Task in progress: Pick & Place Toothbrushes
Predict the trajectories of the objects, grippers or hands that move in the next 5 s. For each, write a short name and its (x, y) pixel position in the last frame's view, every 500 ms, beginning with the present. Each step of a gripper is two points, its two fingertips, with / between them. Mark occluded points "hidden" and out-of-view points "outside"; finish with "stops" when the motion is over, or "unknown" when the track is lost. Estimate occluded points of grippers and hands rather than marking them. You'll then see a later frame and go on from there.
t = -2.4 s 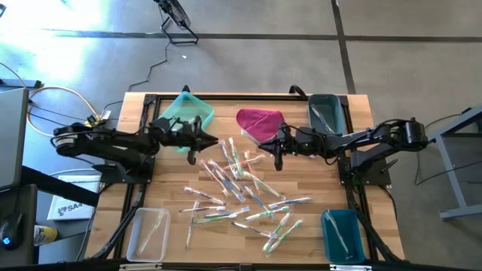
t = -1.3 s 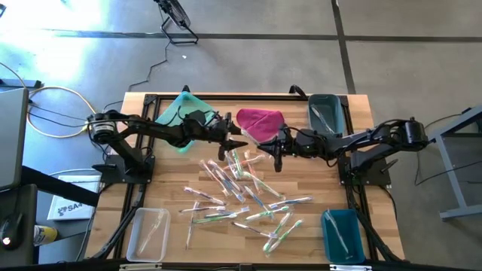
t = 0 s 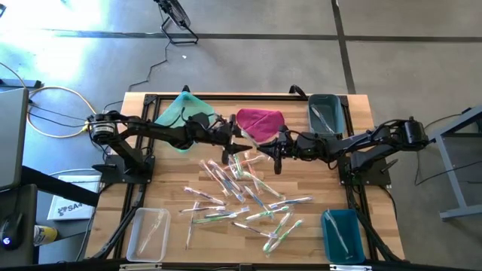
green wrapped toothbrush: (255, 143) (255, 144) (255, 144) (254, 144) (252, 142) (247, 137) (220, 120) (197, 113) (176, 108) (179, 116) (186, 123)
robot's left gripper: (254, 137)/(253, 147) (254, 138)/(253, 146) (254, 141)/(253, 143) (253, 143)/(253, 143) (253, 143)/(253, 143) (248, 135)/(248, 135) (222, 117)/(222, 118) (189, 111)/(189, 111) (177, 110)/(177, 110) (175, 114)/(176, 114) (176, 114)/(179, 117)
robot's right gripper: (257, 148)/(257, 148) (257, 148)/(257, 148) (257, 149)/(257, 148) (258, 151)/(258, 149) (257, 154)/(258, 147) (261, 156)/(263, 145) (263, 157)/(265, 146) (264, 154)/(267, 144) stops

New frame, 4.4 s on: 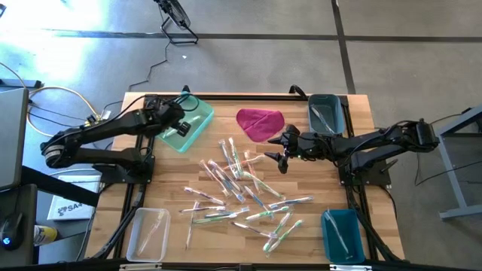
green wrapped toothbrush: (178, 114) (185, 122) (190, 127) stops
robot's left gripper: (175, 113)/(176, 114) (176, 115)/(178, 117) (178, 111)/(184, 115) (179, 110)/(185, 114) (198, 117)/(198, 117) (212, 127)/(212, 127) (215, 137)/(215, 137) (215, 140)/(215, 140) (207, 149)/(207, 150) (195, 148)/(195, 148) (194, 149)/(194, 149)

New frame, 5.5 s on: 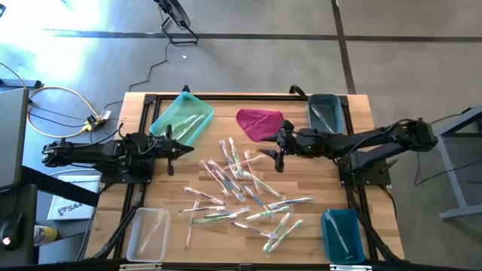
orange wrapped toothbrush: (244, 163) (244, 163) (244, 163) (245, 160) (245, 158) (246, 155) (243, 150) (241, 145) (242, 139) (239, 148) (223, 154)
blue wrapped toothbrush: (229, 160) (229, 160) (229, 160) (229, 153) (229, 147) (230, 141) stops
green wrapped toothbrush: (236, 157) (236, 157) (236, 157) (237, 155) (238, 153) (240, 151) (241, 146) (243, 142) stops
robot's right gripper: (259, 150)/(260, 141) (256, 156)/(258, 147) (256, 160)/(257, 153) (256, 163)/(257, 155) (257, 160)/(257, 159) (257, 162)/(257, 161) (255, 164)/(255, 163) (254, 153)/(254, 152) (253, 145)/(254, 144) (251, 151)/(251, 151) (237, 155)/(237, 154)

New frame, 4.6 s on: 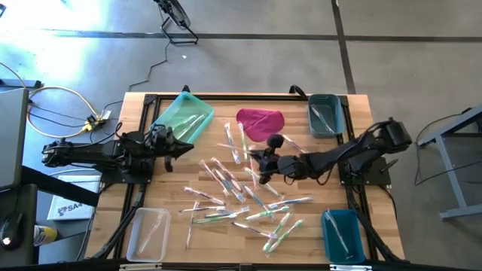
orange wrapped toothbrush: (239, 150) (221, 155) (220, 168) (219, 181) (220, 184) (221, 183) (221, 183) (220, 182) (218, 180) (213, 180) (212, 180)
robot's left gripper: (194, 147)/(194, 147) (195, 151)/(195, 153) (194, 163)/(193, 167) (196, 169)/(195, 171) (204, 175)/(204, 177) (211, 179)/(212, 181) (214, 180)/(215, 182) (213, 183)/(214, 185) (213, 183)/(214, 185) (211, 185)/(212, 187) (209, 186)/(210, 188)
robot's right gripper: (250, 153)/(250, 152) (237, 156)/(237, 155) (234, 169)/(234, 168) (233, 178)/(233, 178) (238, 179)/(237, 178) (238, 178)/(238, 178) (238, 177)/(238, 176) (238, 175)/(238, 175) (235, 175)/(235, 174) (226, 174)/(225, 174) (225, 175)/(224, 175)

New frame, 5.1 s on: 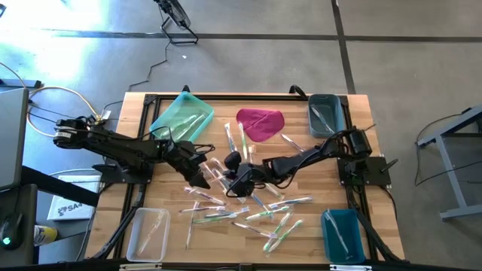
orange wrapped toothbrush: (212, 180) (212, 180) (212, 181) (214, 180) (215, 178) (215, 178) (213, 176) (211, 172) (199, 180) (189, 191) (177, 200)
robot's left gripper: (209, 186)/(210, 188) (209, 187)/(210, 188) (209, 187)/(210, 188) (209, 187)/(209, 188) (211, 184)/(211, 185) (211, 184)/(211, 185) (211, 184)/(211, 185) (209, 179)/(209, 180) (198, 185)/(198, 186) (187, 199)/(187, 200) (175, 207)/(176, 209)
robot's right gripper: (225, 175)/(224, 175) (225, 176)/(224, 174) (229, 169)/(227, 161) (249, 162)/(248, 155) (271, 154)/(271, 154) (268, 163)/(268, 163) (273, 157)/(273, 157) stops

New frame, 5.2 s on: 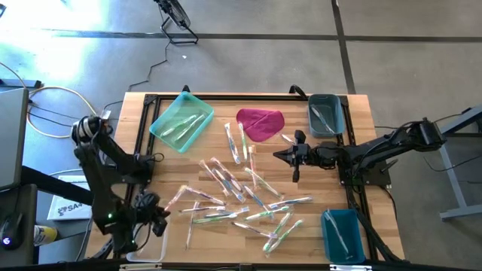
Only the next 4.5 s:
orange wrapped toothbrush: (171, 203) (165, 212) (162, 214) (162, 216) (161, 217) (161, 218) (161, 219) (156, 224) (154, 228) (154, 229)
robot's left gripper: (169, 211)/(171, 212) (163, 222)/(165, 223) (159, 222)/(161, 224) (157, 222)/(160, 225) (155, 223)/(158, 226) (156, 213)/(159, 217) (161, 213)/(161, 213) (178, 211)/(178, 211) (177, 197)/(177, 197) (181, 189)/(181, 189)

